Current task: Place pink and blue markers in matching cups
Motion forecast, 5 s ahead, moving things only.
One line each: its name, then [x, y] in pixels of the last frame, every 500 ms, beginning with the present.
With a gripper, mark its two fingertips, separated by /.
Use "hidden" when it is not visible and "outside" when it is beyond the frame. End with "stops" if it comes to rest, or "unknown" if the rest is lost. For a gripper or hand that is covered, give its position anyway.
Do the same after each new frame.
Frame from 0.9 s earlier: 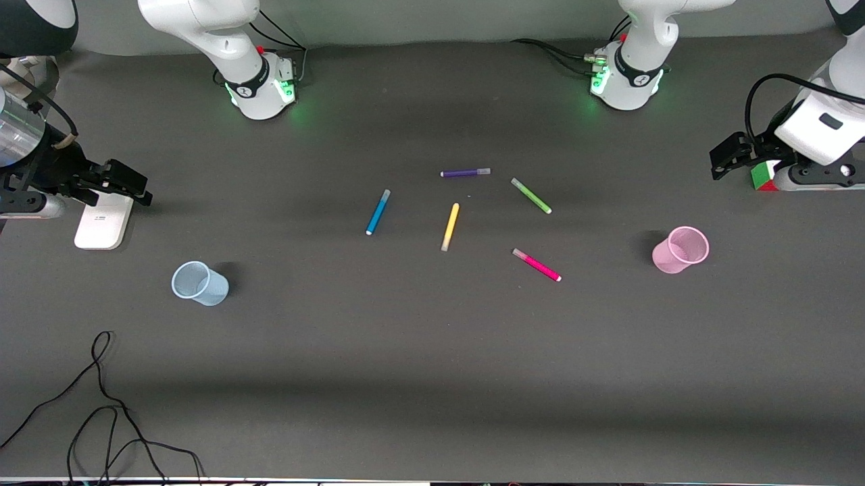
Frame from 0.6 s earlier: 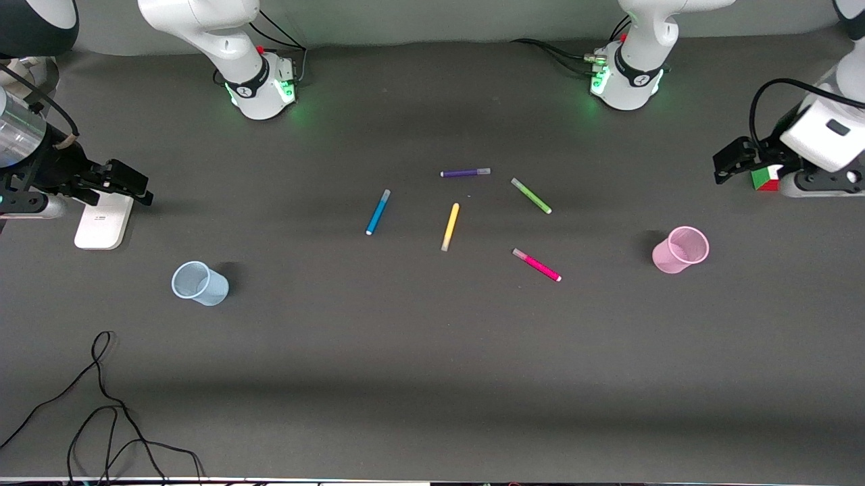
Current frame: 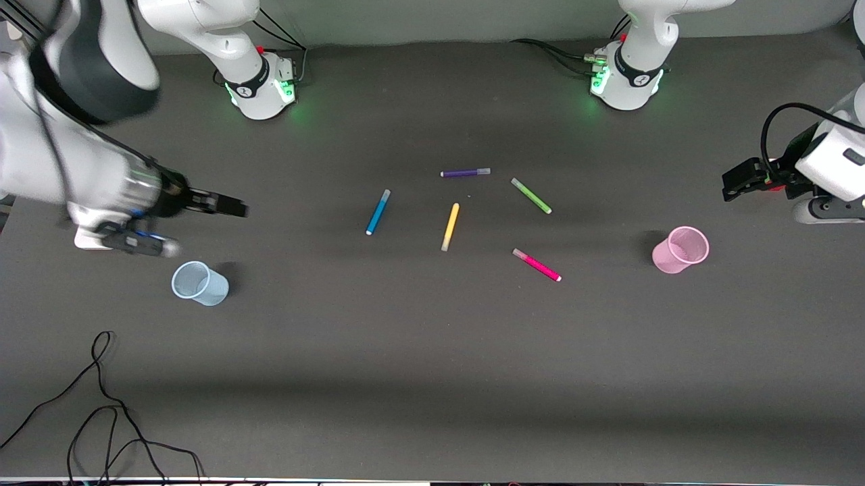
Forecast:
blue marker: [378, 212] [378, 212] [378, 212] [378, 212] [380, 212] [381, 213] [382, 215] [365, 221] [294, 235] [224, 248] [167, 264]
pink marker: [537, 265] [537, 265] [537, 265] [537, 265] hidden hidden hidden [659, 216] [672, 222] [685, 228] [690, 236]
robot's left gripper: [727, 196]/[785, 194] [681, 211]/[735, 207] [553, 243]/[594, 225] [523, 268]/[550, 243] [511, 265]/[530, 243] [517, 255]/[522, 249] [561, 242]/[566, 235] [658, 208]/[666, 201] [692, 210]/[697, 203] [688, 216]/[692, 210] [687, 218]/[690, 212]
robot's right gripper: [202, 205]/[242, 211] [289, 208]/[324, 217] [330, 215]/[357, 226] [353, 221]/[378, 232] [365, 224]/[375, 228] [367, 228]/[374, 231] [369, 229]/[374, 232] [368, 235]/[373, 238] [276, 252]/[283, 254] [195, 263]/[204, 264] [143, 278]/[152, 278]

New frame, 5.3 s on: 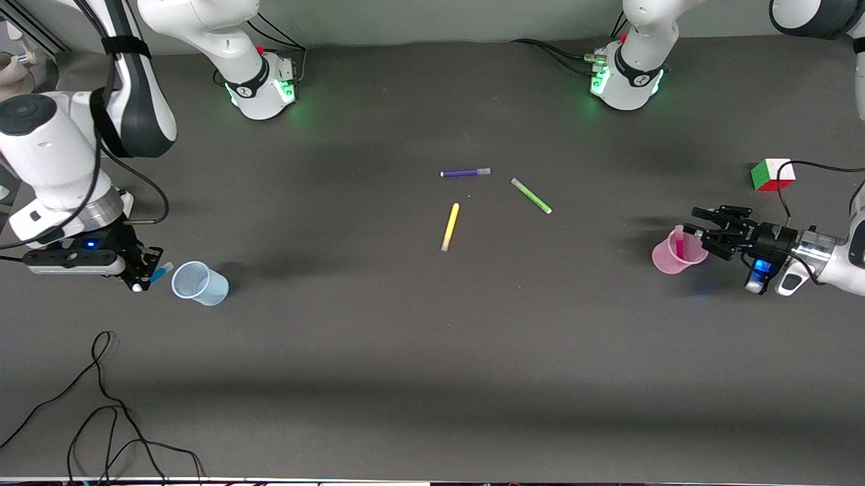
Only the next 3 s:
blue marker: [154, 277] [174, 285] [188, 284] [196, 286] stops
robot's left gripper: [685, 226]/[692, 212] [681, 230]/[707, 210] [686, 201]/[732, 186] [706, 187]/[762, 176] [729, 202]/[789, 197] [745, 197]/[806, 194] [744, 197]/[805, 194]
robot's right gripper: [137, 288]/[146, 288] [160, 294]/[168, 294] [161, 290]/[182, 289] [140, 279]/[183, 280] [120, 247]/[167, 249] [97, 181]/[150, 180] [114, 187]/[163, 186]

